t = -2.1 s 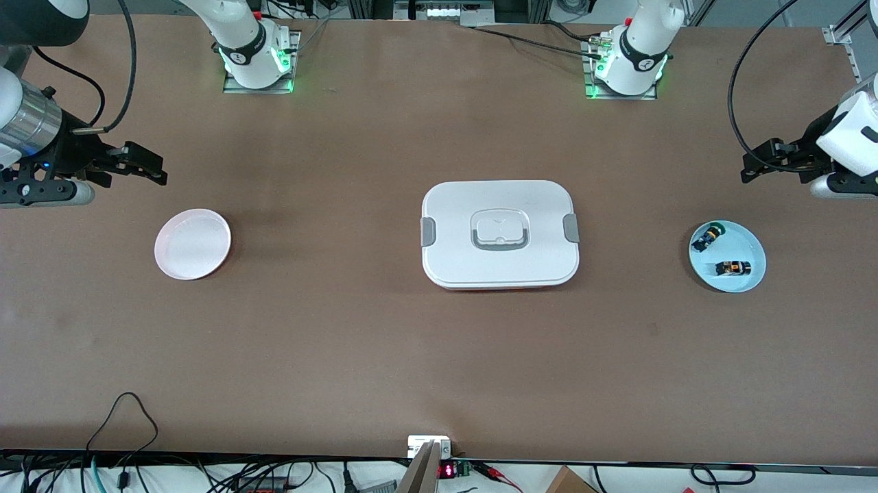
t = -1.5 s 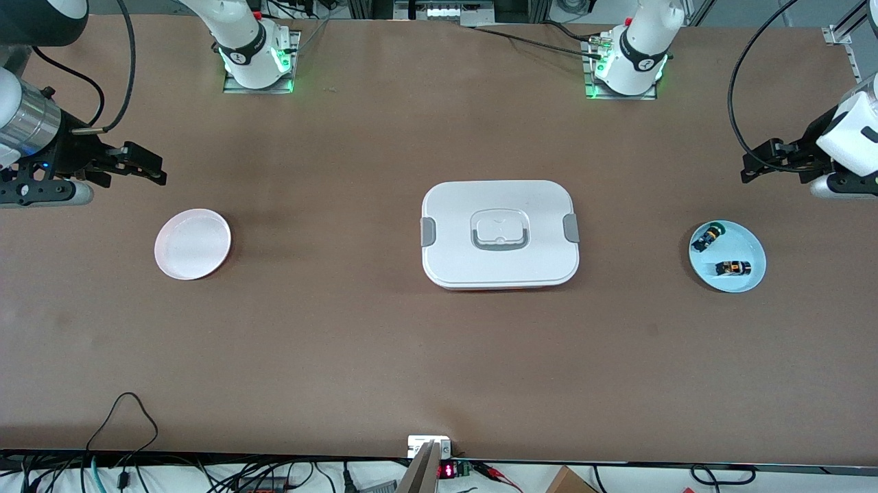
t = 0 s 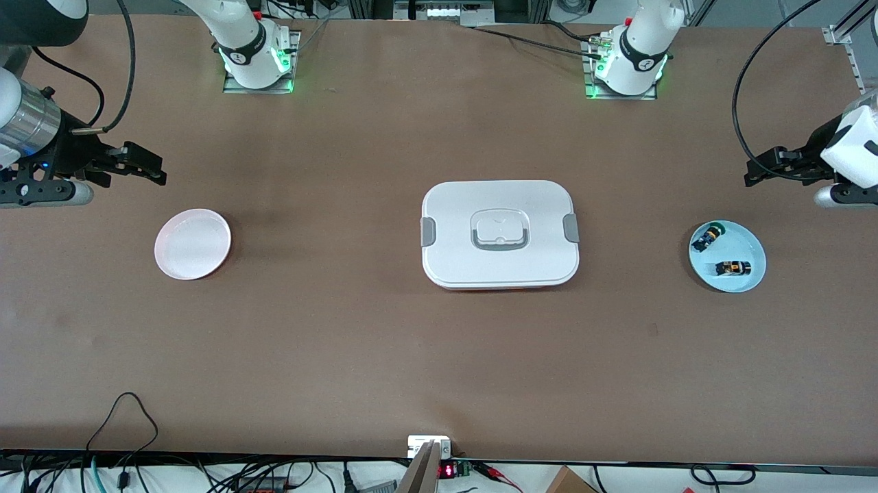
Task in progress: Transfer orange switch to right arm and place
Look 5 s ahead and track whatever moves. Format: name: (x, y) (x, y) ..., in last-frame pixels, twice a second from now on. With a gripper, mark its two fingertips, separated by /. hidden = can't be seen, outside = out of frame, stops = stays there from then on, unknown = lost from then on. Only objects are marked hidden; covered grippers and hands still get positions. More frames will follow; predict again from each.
robot's left gripper: (747, 182)/(800, 181) (747, 188)/(799, 187) (750, 217)/(797, 212) (753, 256)/(796, 252) (741, 268)/(781, 265) (727, 272)/(765, 271) (725, 275)/(761, 274) (715, 273)/(750, 273) (710, 267)/(744, 267) (714, 268)/(739, 268) (722, 260)/(749, 261)

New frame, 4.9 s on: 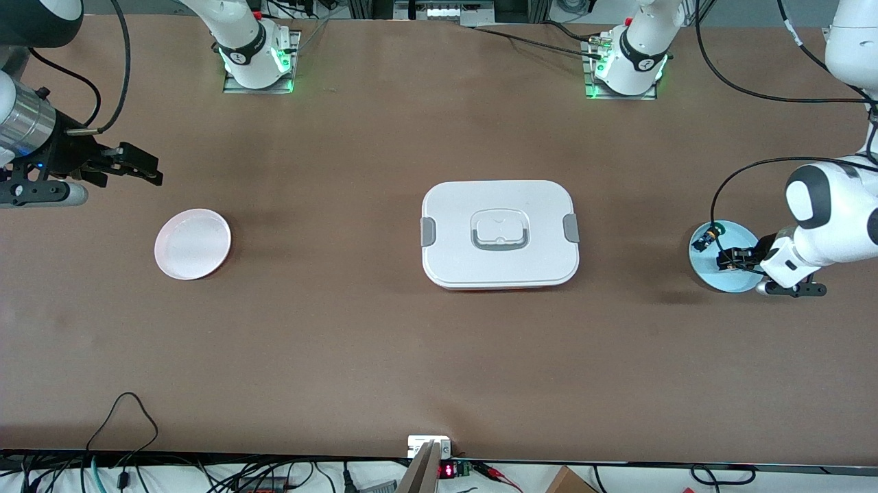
orange and black switch: (733, 260) (724, 248) (667, 237) (593, 230) (533, 234) (479, 232) (456, 227) stops
robot's left gripper: (720, 262)/(746, 263) (714, 247)/(741, 250) (660, 230)/(681, 243) (580, 211)/(591, 234) (525, 220)/(534, 254) (470, 215)/(474, 254) (446, 209)/(450, 248) stops
robot's right gripper: (107, 182)/(158, 181) (107, 182)/(158, 181) (108, 183)/(158, 182) (101, 194)/(151, 194) (122, 223)/(170, 223) (179, 205)/(227, 202) (253, 192)/(287, 181) (325, 204)/(339, 199) (397, 218)/(402, 213) (443, 217)/(449, 212) (455, 217)/(462, 212)

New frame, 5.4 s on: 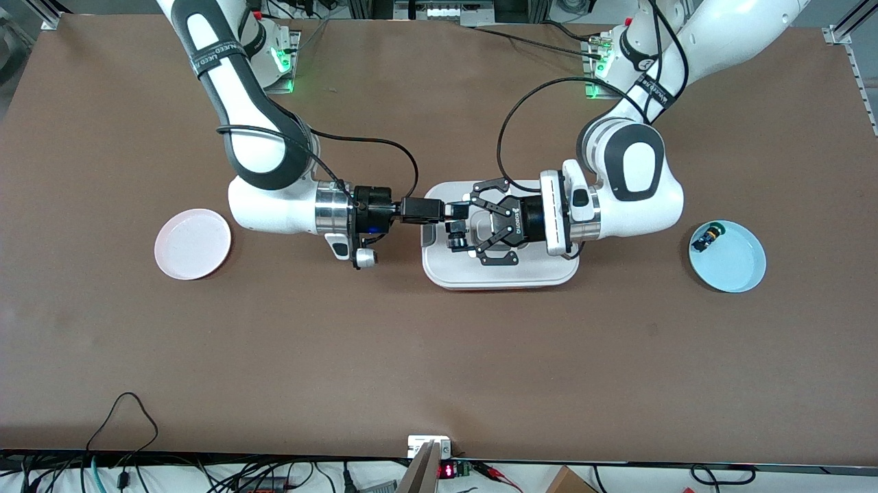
orange and black switch: (457, 227) (457, 228) (457, 229) (458, 229) (458, 229) (458, 230) (458, 230) (458, 231) (454, 233) (437, 238) (397, 240)
robot's left gripper: (447, 210)/(451, 249) (447, 210)/(451, 249) (447, 210)/(451, 249) (447, 210)/(451, 249) (448, 211)/(452, 249) (448, 211)/(453, 250) (449, 211)/(453, 250) (449, 212)/(453, 251) (453, 204)/(459, 256) (464, 202)/(468, 255) (521, 193)/(516, 245)
robot's right gripper: (461, 216)/(468, 211) (455, 222)/(461, 218) (456, 224)/(461, 217) (448, 225)/(451, 218) (453, 223)/(455, 217) (457, 221)/(460, 215) (462, 218)/(464, 215) (463, 218)/(465, 215) (462, 221)/(463, 217) (446, 229)/(446, 225) (398, 232)/(398, 227)

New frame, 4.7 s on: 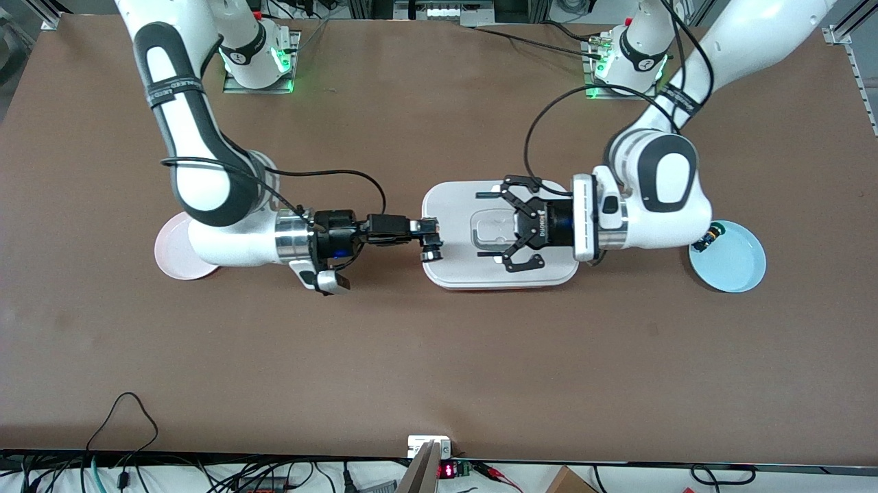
orange and black switch: (429, 240) (382, 240) (328, 241) (247, 238) (175, 221) (161, 209) (178, 210) (185, 223) (192, 236) (201, 242) (203, 245)
robot's left gripper: (476, 199)/(478, 252) (529, 188)/(522, 238) (541, 179)/(536, 225) (586, 177)/(595, 212) (623, 189)/(652, 213) (672, 197)/(715, 217) (710, 190)/(764, 203) (739, 178)/(794, 185) (748, 168)/(804, 176) stops
robot's right gripper: (434, 230)/(434, 226) (386, 230)/(386, 225) (329, 233)/(332, 226) (251, 239)/(258, 231) (166, 214)/(179, 207) (153, 203)/(168, 197) (176, 210)/(190, 205) (178, 223)/(191, 220) (188, 235)/(200, 232) (196, 240)/(208, 238) (192, 240)/(211, 237)

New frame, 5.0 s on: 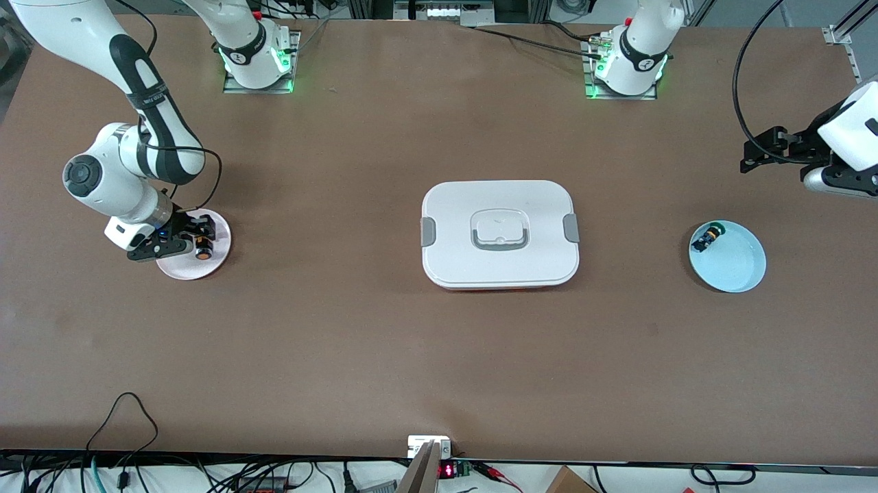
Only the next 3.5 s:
robot's right gripper: (191, 241)/(211, 237) (173, 237)/(208, 230) (149, 217)/(189, 207) (102, 169)/(154, 159) (78, 180)/(134, 170) (85, 185)/(140, 180) (98, 191)/(152, 184) (98, 192)/(153, 183)

